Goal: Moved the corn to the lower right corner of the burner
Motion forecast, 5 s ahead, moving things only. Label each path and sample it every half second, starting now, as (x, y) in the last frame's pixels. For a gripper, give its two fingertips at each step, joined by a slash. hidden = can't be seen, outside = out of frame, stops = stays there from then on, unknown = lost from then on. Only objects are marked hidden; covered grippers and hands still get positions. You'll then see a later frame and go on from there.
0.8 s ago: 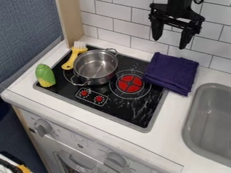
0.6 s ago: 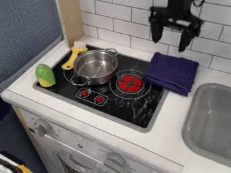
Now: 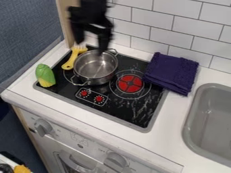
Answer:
green and yellow toy corn: (45, 76) (45, 76) (46, 76) (48, 76) (49, 76) (48, 79) (48, 81) (51, 82) (52, 82) stops
black robot gripper: (79, 44)/(101, 55) (17, 53)/(41, 63) (18, 57)/(42, 65) (19, 60)/(43, 67) (20, 64)/(44, 69) (33, 66)/(51, 70) (45, 68)/(58, 72) (50, 62)/(56, 63) (45, 69)/(64, 72) (41, 76)/(65, 81) (42, 80)/(63, 85)

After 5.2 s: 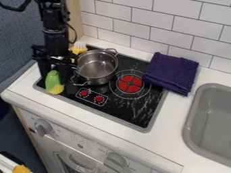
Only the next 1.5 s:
green and yellow toy corn: (54, 83) (87, 65) (128, 79) (143, 92)
black robot gripper: (45, 80)/(63, 84) (78, 63)/(97, 66) (118, 77)/(138, 80) (134, 89)/(153, 94)

